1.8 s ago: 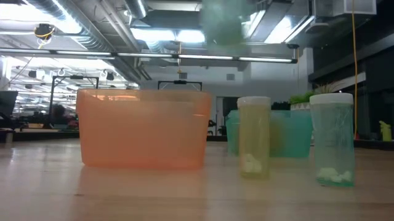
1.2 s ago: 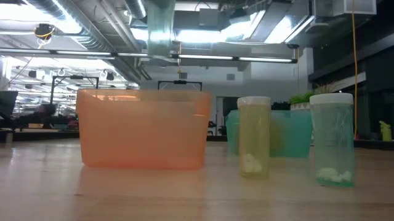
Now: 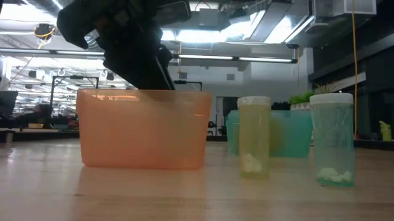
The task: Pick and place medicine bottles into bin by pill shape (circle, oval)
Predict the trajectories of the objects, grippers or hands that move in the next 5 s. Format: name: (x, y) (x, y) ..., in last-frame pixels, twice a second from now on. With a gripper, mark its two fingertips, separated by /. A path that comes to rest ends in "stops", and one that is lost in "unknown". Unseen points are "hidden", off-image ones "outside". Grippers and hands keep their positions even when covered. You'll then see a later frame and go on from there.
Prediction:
robot's left gripper: (178, 109)/(175, 110) (178, 110)/(174, 110) (180, 103)/(175, 103) (210, 34)/(207, 18) outside (275, 66)/(280, 45) (273, 72)/(275, 48) (270, 100)/(272, 90) (263, 111)/(265, 109) (260, 119)/(261, 119) (261, 118)/(262, 119)

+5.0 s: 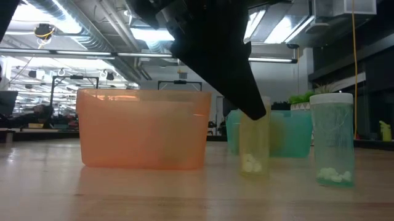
yellow pill bottle: (254, 137) (254, 134) (231, 23) (157, 27) (142, 44) (142, 94) (140, 122) (139, 130) stops
robot's left gripper: (261, 118)/(262, 119) (262, 114)/(263, 115) (238, 13)/(236, 2) (146, 35)/(135, 27) (138, 41)/(130, 37) (155, 71)/(150, 66) (151, 97)/(146, 97) (152, 114)/(146, 115) (150, 115)/(139, 116) (157, 97)/(146, 93) (174, 49)/(167, 28)

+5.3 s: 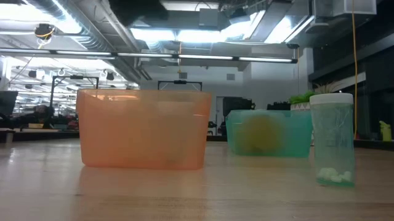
green pill bottle: (333, 139) (333, 139) (333, 139) (330, 139) (328, 139) (244, 38) (212, 81) (192, 115) (190, 128) stops
robot's left gripper: (168, 17)/outside outside outside outside stops
robot's right gripper: outside outside outside (331, 117)/(322, 117) (322, 118)/(319, 118) (244, 15)/(245, 26) (196, 42)/(202, 46) (184, 93)/(190, 94) (185, 113)/(191, 113) (181, 112)/(189, 112) (175, 101)/(184, 102)

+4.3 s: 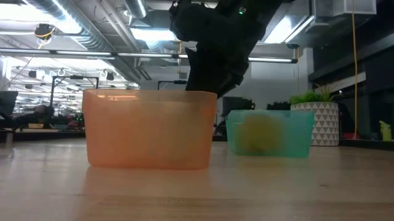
robot's right gripper: (182, 112)/(188, 112) (181, 111)/(190, 113) (178, 77)/(187, 81) outside outside outside outside/(341, 3) outside outside (327, 41)/(316, 52) (324, 57)/(314, 64)

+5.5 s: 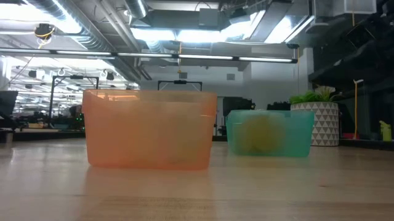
robot's left gripper: outside (145, 18)/(139, 1) (121, 35)/(114, 20) (110, 59)/(102, 47) (107, 72)/(100, 62) (106, 77)/(99, 67) stops

